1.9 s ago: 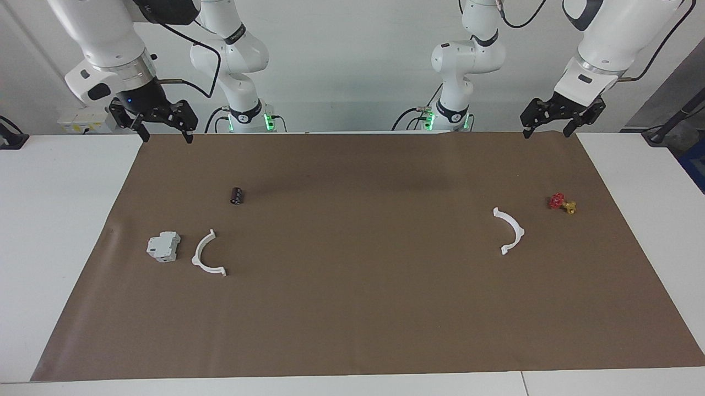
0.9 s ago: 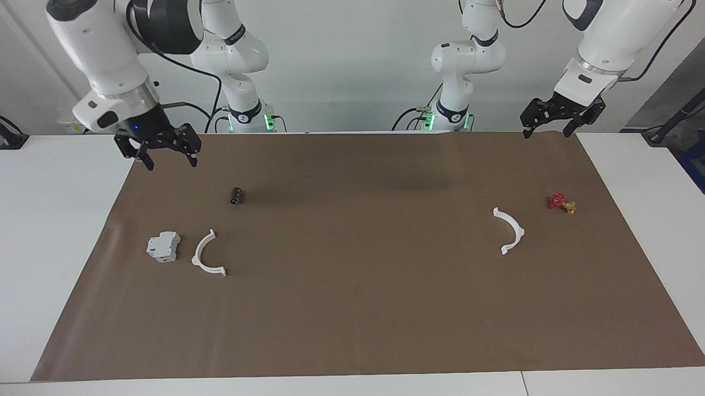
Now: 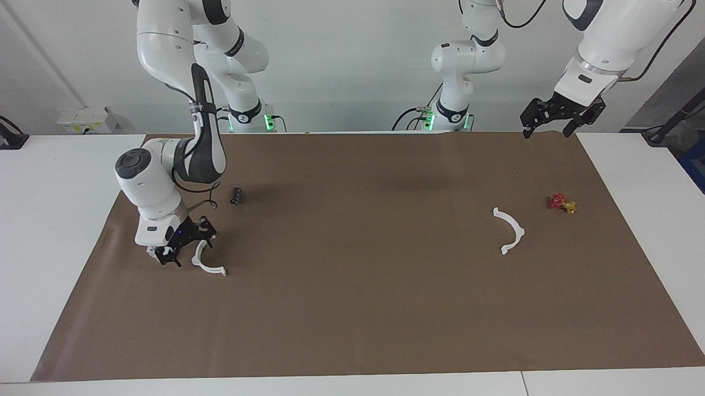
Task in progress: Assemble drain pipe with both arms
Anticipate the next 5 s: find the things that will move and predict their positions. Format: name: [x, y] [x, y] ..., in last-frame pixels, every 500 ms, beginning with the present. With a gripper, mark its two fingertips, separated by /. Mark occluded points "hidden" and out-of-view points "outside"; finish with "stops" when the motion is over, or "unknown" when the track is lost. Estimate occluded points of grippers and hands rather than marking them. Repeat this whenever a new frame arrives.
white half-ring pipe clamp: [207, 254] [207, 251] [207, 249] [236, 244] [297, 232] [342, 223] [364, 228] stops
robot's right gripper: [179, 264]/[208, 247] [185, 265]/[203, 253] [192, 264]/[198, 260] [219, 253]/[226, 251] [286, 235]/[293, 235] [336, 224]/[342, 224] [353, 230]/[360, 230] [351, 231]/[357, 231] [349, 232]/[355, 232] [342, 230]/[364, 230] [299, 217]/[333, 218]

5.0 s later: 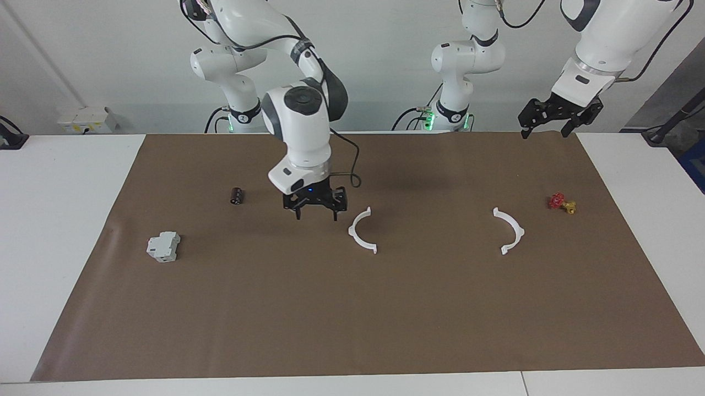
white half-ring pipe clamp: [510, 230] [510, 230] [510, 230] [510, 230] [510, 230] [510, 230] [510, 230] [510, 230] [503, 229] [494, 230] [441, 227]
robot's left gripper: [528, 134]/[566, 132] [526, 140]/[562, 137] [527, 178]/[558, 171] [512, 190]/[540, 183] [512, 206]/[536, 196] [505, 218]/[527, 207] [502, 223]/[523, 213] [501, 224]/[522, 213] [501, 224]/[511, 219] [503, 224]/[504, 223] [439, 218]/[441, 217]
robot's right gripper: [294, 216]/[328, 218] [215, 199]/[251, 202] [158, 185]/[196, 188] [138, 145]/[178, 148] [144, 143]/[184, 146] stops

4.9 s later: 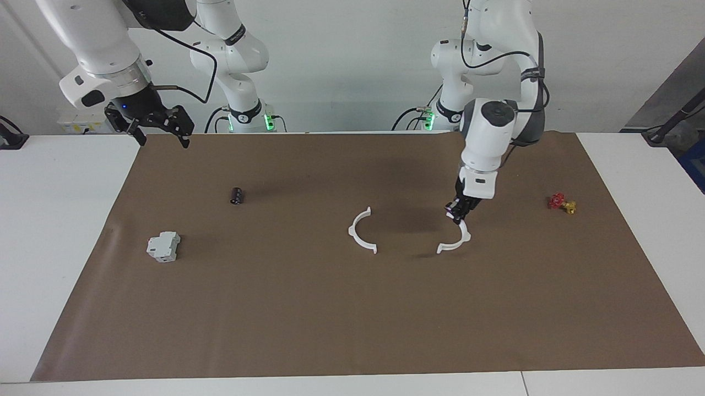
white half-ring pipe clamp: [456, 232] [393, 212] [396, 224] [396, 231] [391, 228] [388, 228] [388, 228] [393, 225] [397, 222] [393, 224] [386, 226]
robot's left gripper: [459, 223]/[461, 222] [391, 201]/[393, 200] [393, 219]/[394, 217] [395, 221]/[396, 220] [383, 217]/[384, 215] [384, 217]/[385, 215] [383, 217]/[384, 216] [384, 217]/[385, 215] [395, 211]/[395, 209] [388, 212]/[389, 211] [381, 215]/[382, 214]

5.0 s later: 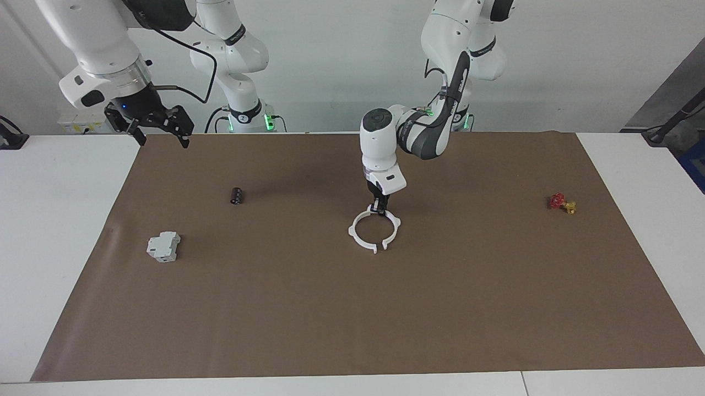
robot's left gripper: [382, 215]/[383, 214] [380, 216]/[381, 214] [379, 217]/[380, 215] [379, 217]/[380, 215] [376, 222]/[381, 213] [374, 225]/[386, 205] [406, 208]/[426, 189] [505, 159]/[536, 150] [540, 154]/[572, 149] [546, 165]/[579, 160] [525, 164]/[559, 160]

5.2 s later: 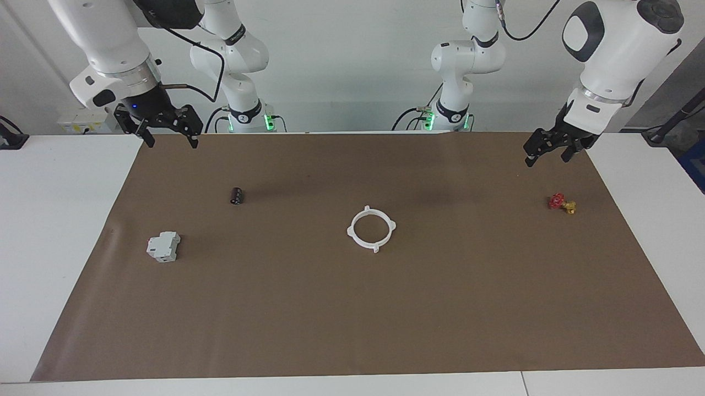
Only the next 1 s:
robot's left gripper: [533, 162]/[567, 157] [537, 157]/[571, 152] [539, 149]/[575, 146]

